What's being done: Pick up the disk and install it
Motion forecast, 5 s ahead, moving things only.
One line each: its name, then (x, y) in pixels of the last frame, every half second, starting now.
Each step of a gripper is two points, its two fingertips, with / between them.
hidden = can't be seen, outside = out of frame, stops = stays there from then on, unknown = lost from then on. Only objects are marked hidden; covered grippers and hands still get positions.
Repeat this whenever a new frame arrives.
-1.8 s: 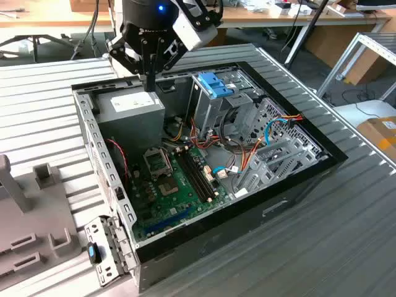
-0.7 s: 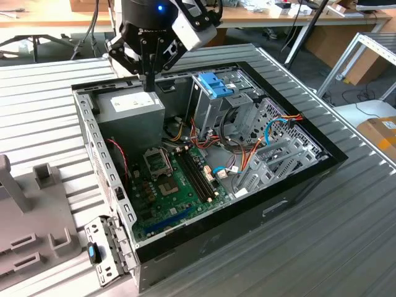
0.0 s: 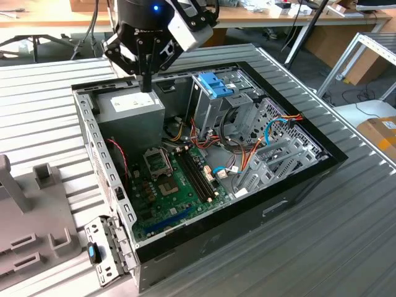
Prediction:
gripper: (145, 90)/(145, 90) (141, 91)/(140, 91) (124, 94)/(123, 94) (113, 96)/(112, 96) (101, 98)/(100, 98) (90, 100)/(89, 100) (64, 105)/(64, 105) (48, 108)/(47, 108) (35, 110)/(35, 110) (11, 114)/(10, 114) outside

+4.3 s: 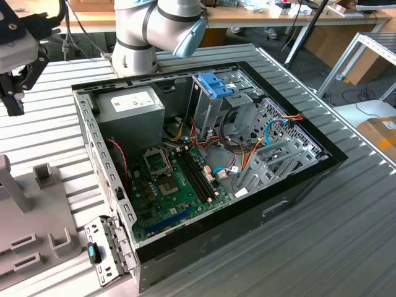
gripper: (18, 113)/(18, 113) outside outside outside outside outside outside outside outside outside outside

